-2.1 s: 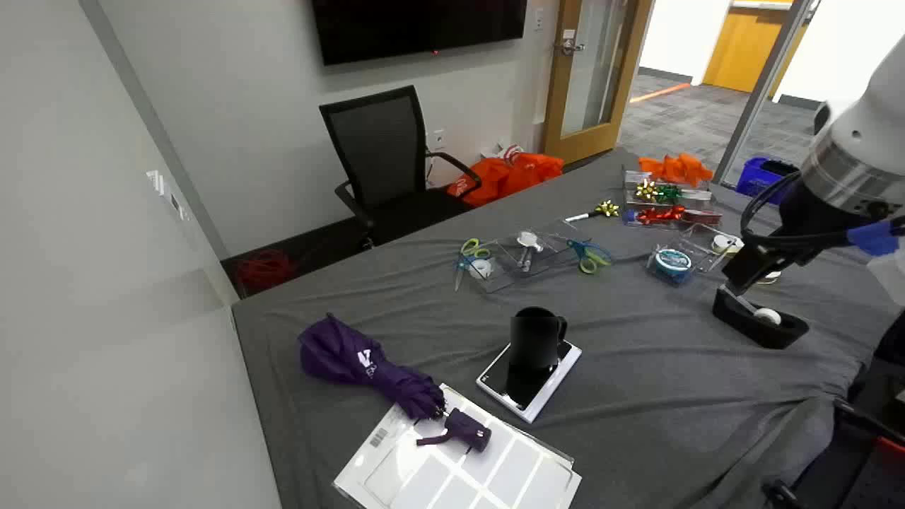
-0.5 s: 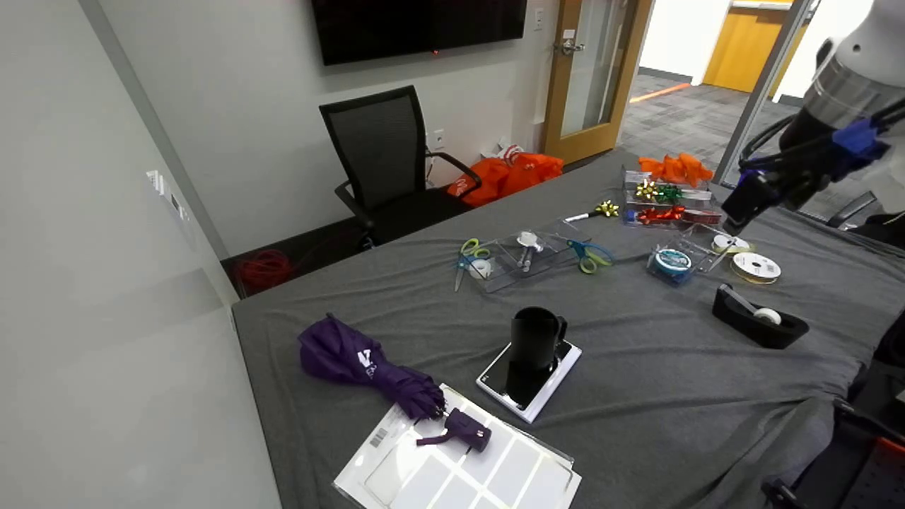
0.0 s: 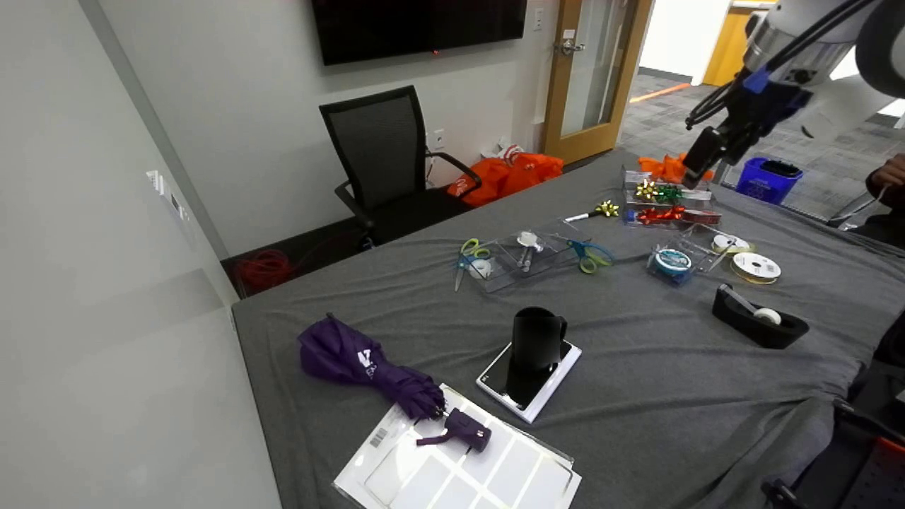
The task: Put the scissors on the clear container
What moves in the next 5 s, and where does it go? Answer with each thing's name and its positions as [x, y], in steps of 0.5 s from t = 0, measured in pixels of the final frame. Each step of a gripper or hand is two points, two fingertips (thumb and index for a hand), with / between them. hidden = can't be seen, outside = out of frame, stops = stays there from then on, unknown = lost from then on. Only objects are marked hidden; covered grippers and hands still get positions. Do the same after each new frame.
human hand: [894, 160]/[885, 168] outside outside [892, 157]/[880, 164] [886, 178]/[871, 186] [880, 197]/[865, 206] [883, 177]/[867, 185] [887, 141]/[870, 149] [881, 156]/[865, 165] [875, 168]/[859, 177] [879, 170]/[862, 178]
gripper: [726, 159]/[689, 181] [693, 146]/[659, 165] [686, 147]/[654, 165] [658, 167]/[632, 180] [622, 191]/[604, 202] [614, 202]/[597, 213] [611, 214]/[594, 225] [610, 215]/[591, 227] [610, 227]/[592, 239] [602, 239]/[584, 251] [595, 249]/[580, 259]

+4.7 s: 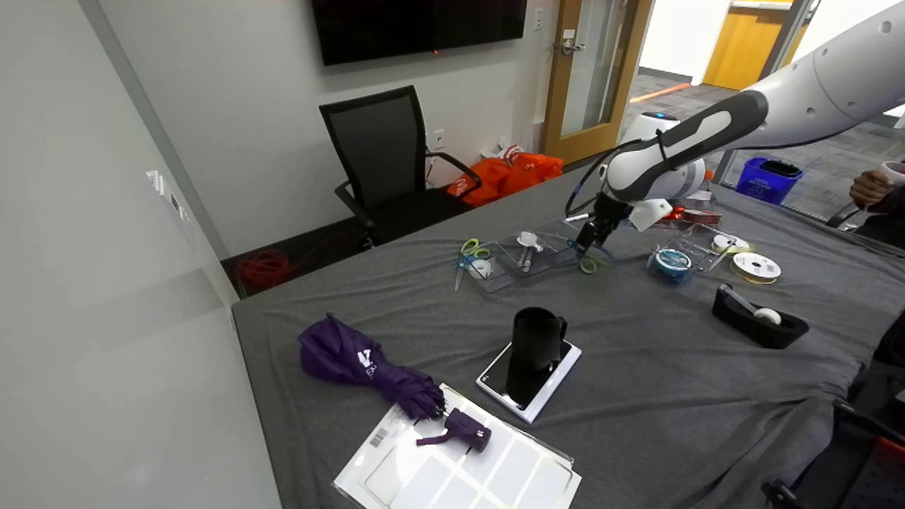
green and blue scissors: [588, 256] [590, 255] [592, 255] [601, 251] [611, 246] [606, 228] [595, 220] [585, 227] [578, 223] [574, 226] [570, 229]
human hand: [874, 173]/[857, 181] [884, 167]/[867, 176] [894, 162]/[877, 170] [889, 144]/[873, 151] [863, 136]/[847, 142] [848, 144]/[826, 151] [836, 163]/[812, 171] [826, 169]/[806, 178] [816, 177]/[796, 187] [809, 190]/[791, 197] outside
gripper: [598, 243]/[581, 255] [591, 253]/[580, 261] [589, 259]/[587, 261] [594, 259]/[591, 262] [605, 253]/[601, 255] [599, 236]/[595, 236] [589, 228]/[584, 227] [581, 241]/[576, 239] [575, 238]/[570, 235] [571, 240]/[565, 237] [568, 238]/[563, 235]

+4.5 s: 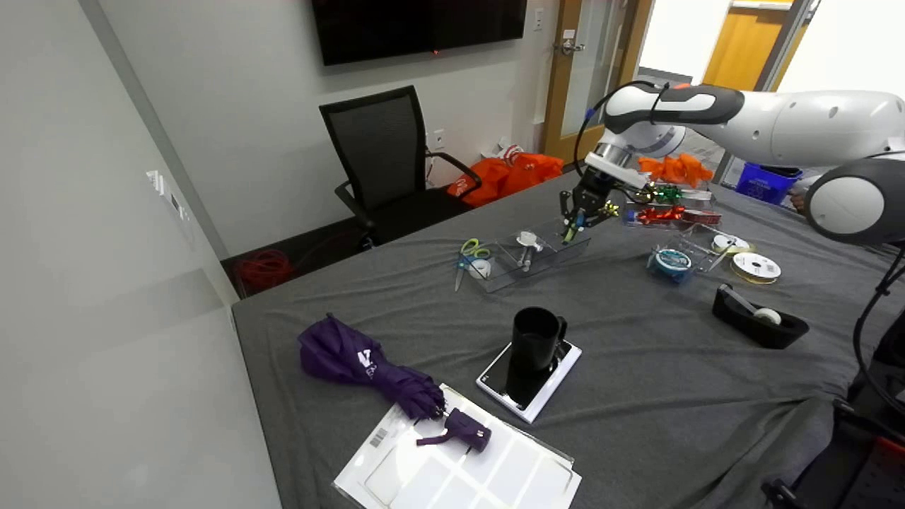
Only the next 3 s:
green and blue scissors: [574, 226] [570, 229] [566, 233] [563, 238] stops
gripper: [570, 240]/[565, 237] [568, 238]/[563, 235] [563, 237]/[558, 234] [570, 244]/[554, 236] [580, 238]/[550, 225] [591, 232]/[559, 226] [609, 217]/[580, 223]

